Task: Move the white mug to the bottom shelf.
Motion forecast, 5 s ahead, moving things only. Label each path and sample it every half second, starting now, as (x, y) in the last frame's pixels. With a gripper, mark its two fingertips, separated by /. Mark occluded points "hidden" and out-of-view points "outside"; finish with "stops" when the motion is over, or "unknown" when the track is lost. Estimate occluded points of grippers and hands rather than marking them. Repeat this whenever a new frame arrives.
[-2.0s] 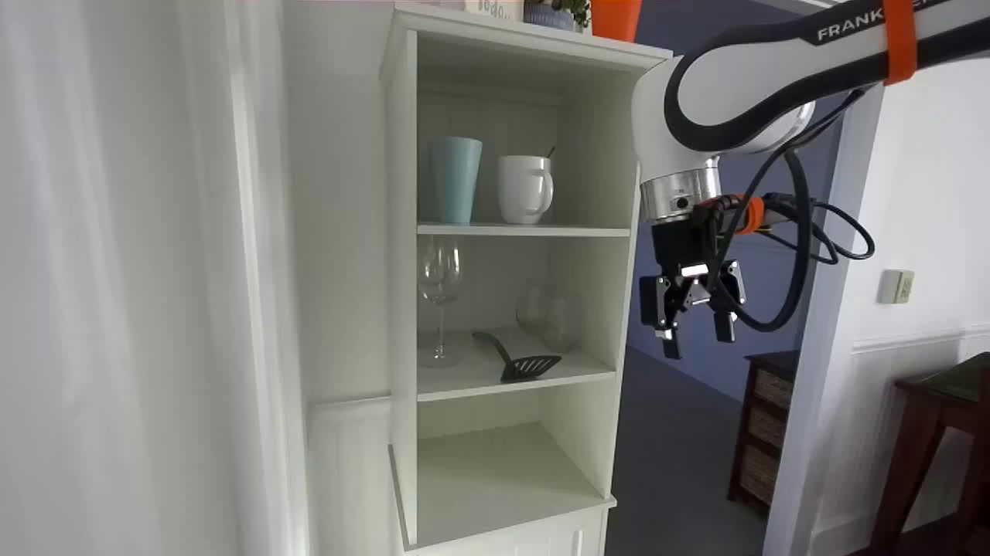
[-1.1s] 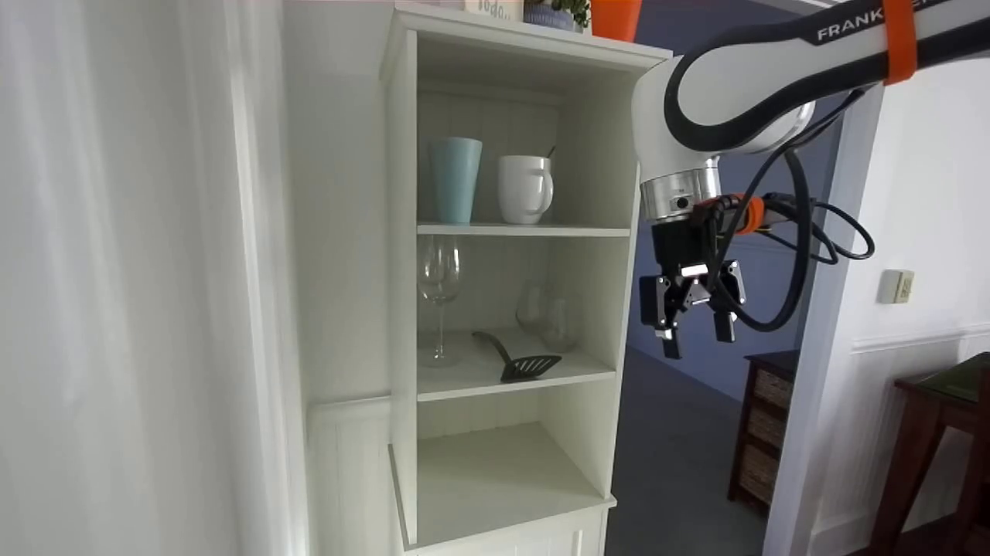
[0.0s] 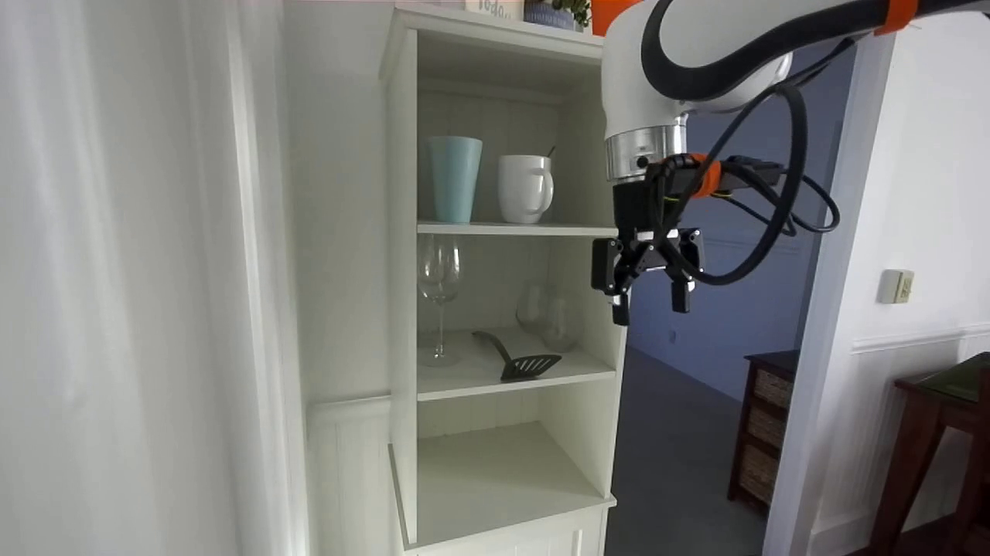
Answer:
gripper: (680, 310)/(625, 323) (649, 243)/(586, 253) (633, 171)/(573, 182) (625, 168)/(568, 178) (592, 153)/(542, 158) (578, 163)/(530, 166) (559, 170)/(527, 170) stops

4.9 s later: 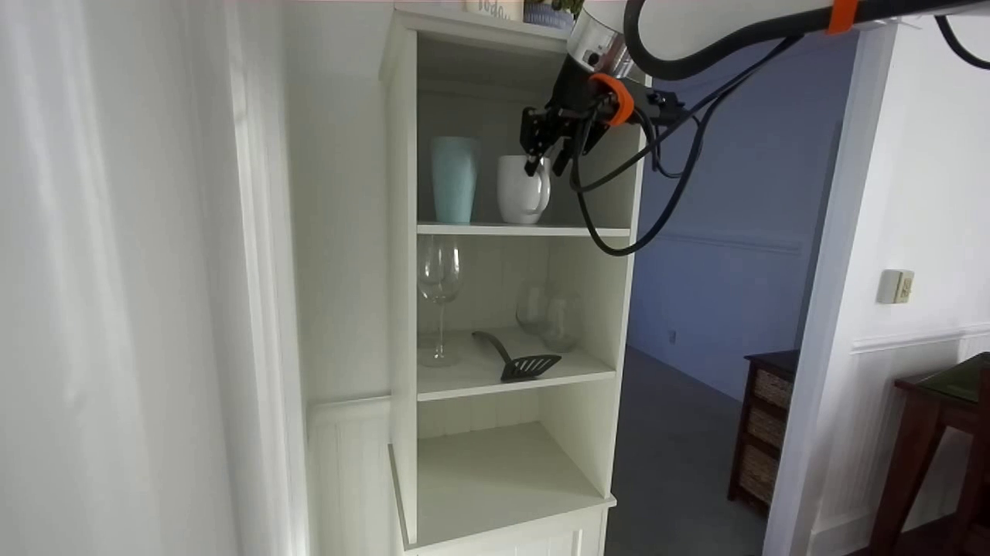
gripper: (556, 172)/(531, 172) (546, 174)/(536, 174) (546, 174)/(536, 173) (543, 172)/(533, 172) (550, 170)/(539, 171) (562, 171)/(551, 171) (579, 176)/(543, 177) (587, 170)/(538, 171) (577, 177)/(536, 177) (560, 182)/(544, 182) (556, 182)/(546, 182)

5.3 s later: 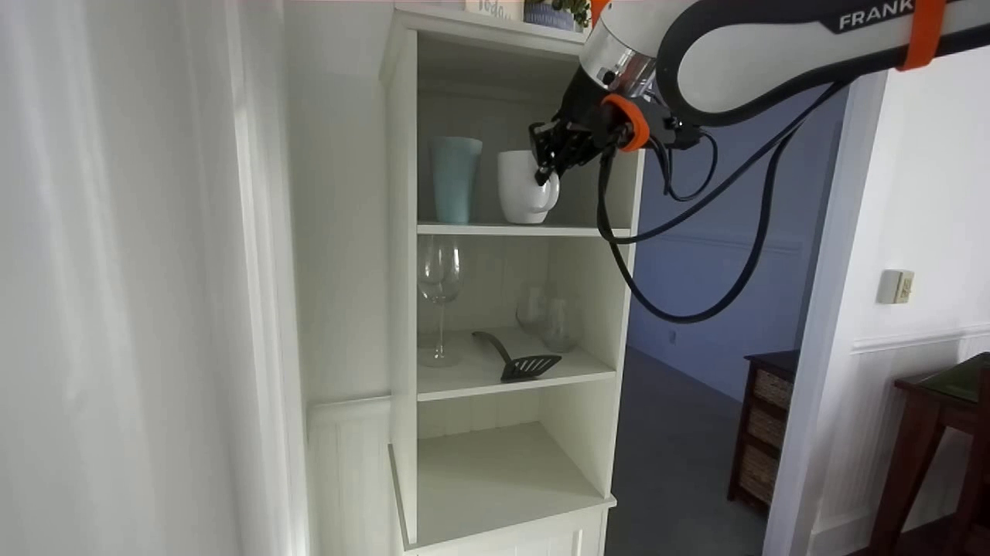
white mug: (526, 185) (522, 177) (519, 167) (527, 159) (554, 178) (573, 243) (579, 317) (583, 337) (583, 337) (583, 364) (576, 405)
metal spoon: hidden hidden hidden hidden hidden hidden (582, 296) (580, 317) (580, 317) (578, 340) (571, 376)
gripper: (551, 179)/(541, 179) (545, 170)/(535, 170) (547, 158)/(537, 158) (553, 154)/(542, 154) (597, 155)/(585, 155) (612, 237)/(600, 237) (617, 319)/(607, 320) (619, 329)/(609, 330) (619, 329)/(609, 330) (621, 353)/(611, 355) (613, 399)/(603, 404)

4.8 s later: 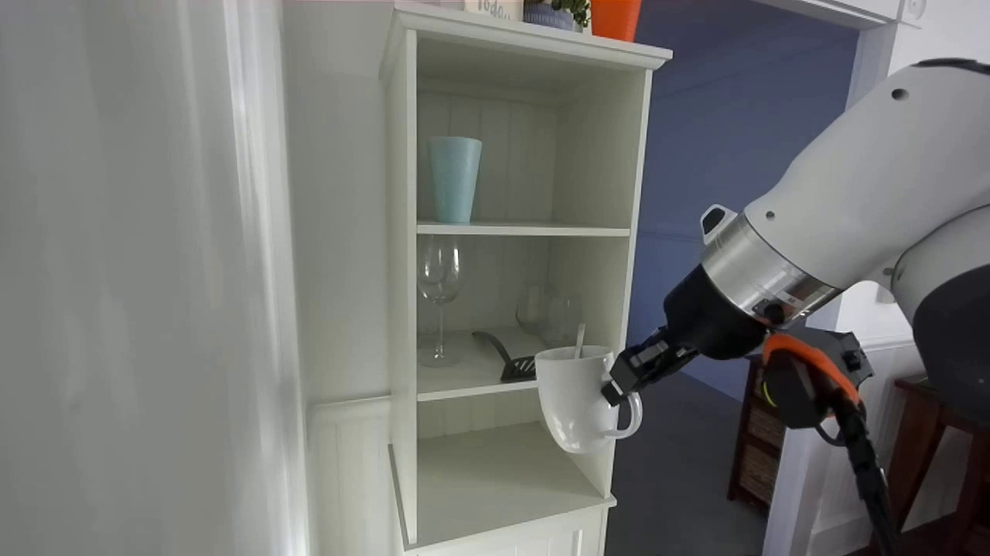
white mug: (582, 398) (569, 423) (560, 457) (551, 493) (546, 469) (547, 471) (551, 469) (555, 467) (554, 465) stops
metal spoon: (575, 371) (563, 395) (551, 429) (533, 464) (532, 443) (536, 446) (540, 446) stops
gripper: (619, 390)/(609, 395) (602, 407)/(592, 412) (592, 451)/(582, 456) (584, 493)/(574, 500) (575, 466)/(567, 470) (575, 473)/(567, 478) (578, 475)/(569, 480) (586, 468)/(578, 472) (580, 469)/(572, 473) stops

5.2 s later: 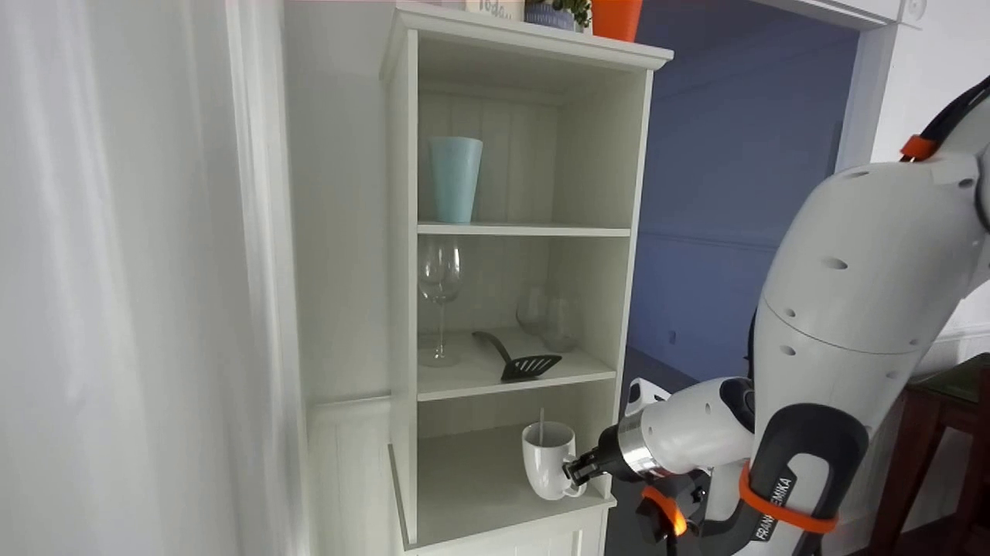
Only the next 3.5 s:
gripper: (574, 468)/(567, 472) (570, 464)/(563, 468) (567, 467)/(560, 470) (567, 460)/(552, 468) (578, 459)/(544, 474) (585, 474)/(548, 487) (613, 499)/(570, 511) (640, 480)/(590, 488)

